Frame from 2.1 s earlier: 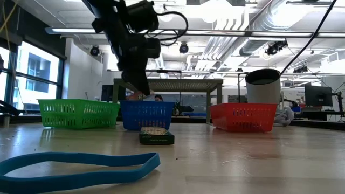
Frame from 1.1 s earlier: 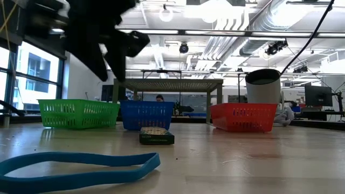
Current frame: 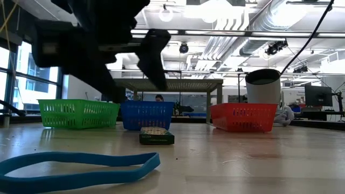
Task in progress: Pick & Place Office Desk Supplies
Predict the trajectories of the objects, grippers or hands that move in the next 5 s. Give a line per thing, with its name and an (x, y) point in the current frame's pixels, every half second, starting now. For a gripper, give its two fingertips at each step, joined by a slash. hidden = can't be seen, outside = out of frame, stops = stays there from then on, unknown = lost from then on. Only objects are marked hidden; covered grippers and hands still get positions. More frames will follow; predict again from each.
green and yellow crayon box: (156, 135) (156, 135) (156, 135) (156, 135) (156, 135) (154, 136) (131, 135) (99, 130) (67, 98) (72, 50) (78, 73)
robot's left gripper: (163, 89)/(121, 102) (173, 101)/(139, 108) (168, 103)/(120, 117) (175, 133)/(132, 149) (150, 169)/(103, 180) (131, 176)/(109, 181) (138, 153)/(117, 159) (101, 149)/(82, 153) (72, 106)/(57, 101) (82, 54)/(81, 47) (77, 78)/(83, 79)

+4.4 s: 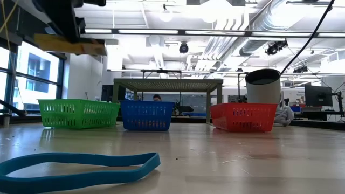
green and yellow crayon box: (71, 45) (77, 69) (82, 91) (81, 122) stops
blue rubber band: (74, 172) (74, 172) (74, 172) (74, 172) (74, 172) (74, 172) (74, 172) (74, 172) (74, 172) (78, 170) (82, 167)
robot's left gripper: (79, 54)/(75, 45) (82, 72)/(87, 72) (82, 92)/(88, 92) (81, 101)/(90, 100) (96, 77)/(104, 69) (83, 46)/(79, 28) (72, 78)/(42, 53) (60, 86)/outside (71, 110)/(13, 113) (94, 144)/(53, 162) (86, 178)/outside

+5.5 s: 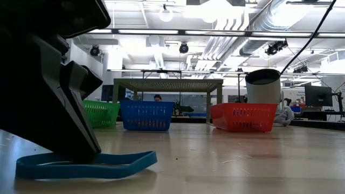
blue rubber band: (86, 165) (77, 157) (103, 128) (128, 98) (150, 88) (151, 98) hidden hidden hidden hidden hidden
robot's left gripper: outside (50, 165)/(50, 165) (80, 91)/(80, 91) (142, 44)/(142, 44) (152, 86)/(152, 86) (150, 92)/(150, 92) (149, 95)/(149, 96) (144, 78)/(143, 77) (103, 13)/(103, 13) (95, 9)/(95, 9) (98, 19)/(98, 19)
robot's right gripper: outside outside outside outside outside outside outside outside outside outside (258, 22)/(254, 26)

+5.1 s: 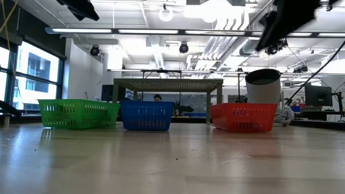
red plastic basket: (244, 117) (244, 117) (244, 108) (244, 99) (233, 64) (211, 38) (199, 45) (197, 61) (196, 71) stops
robot's left gripper: (98, 18)/(98, 18) (98, 18)/(98, 18) (100, 20)/(100, 20) (103, 26)/(103, 26) (105, 34)/(105, 34) (105, 34)/(105, 34) (105, 34)/(105, 34) (102, 30)/(102, 30) (100, 30)/(100, 30) (90, 39)/(89, 37) (69, 62)/(59, 59)
robot's right gripper: (261, 42)/(256, 46) (264, 106)/(256, 103) (259, 116)/(258, 116) (261, 110)/(261, 110) (256, 61)/(256, 61) (223, 29)/(223, 29) (199, 49)/(199, 49) (202, 70)/(202, 70) (204, 65)/(203, 64) (204, 48)/(203, 43) (211, 17)/(212, 23)

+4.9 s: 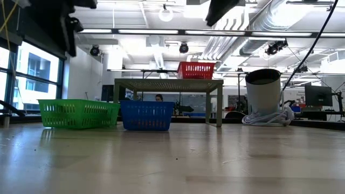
green plastic basket: (79, 114) (79, 114) (79, 114) (79, 114) (79, 114) (101, 85) (128, 48) (145, 52) (153, 63) (156, 66) (157, 69)
robot's left gripper: (75, 54)/(68, 50) (57, 84)/(38, 87) (75, 90)/(58, 92) (76, 109)/(60, 112) (77, 113)/(74, 114) (67, 91)/(66, 91) (121, 12)/(121, 12) (158, 42)/(158, 42) (161, 60)/(161, 60) (163, 61)/(163, 61) (165, 63)/(165, 64)
robot's right gripper: (206, 25)/(207, 27) outside/(219, 6) (214, 17)/(215, 21) (211, 10)/(212, 16) (210, 9)/(211, 16) (213, 9)/(213, 17) (211, 9)/(211, 18) outside/(211, 11) outside/(208, 6) outside/(207, 3) outside

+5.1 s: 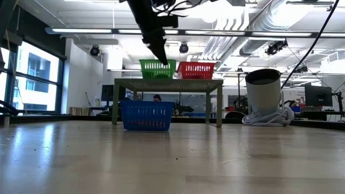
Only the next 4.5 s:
robot's left gripper: (165, 62)/(165, 63) (170, 47)/(169, 50) (127, 50)/(121, 46) (136, 85)/(131, 85) (139, 101)/(135, 102) (139, 112)/(135, 114) (152, 93)/(148, 97) (148, 104)/(144, 105) (143, 111)/(139, 112) (142, 124)/(139, 126)
robot's right gripper: outside outside outside outside outside outside/(215, 11) outside/(216, 10) outside/(220, 7) outside/(220, 6) outside/(221, 2)

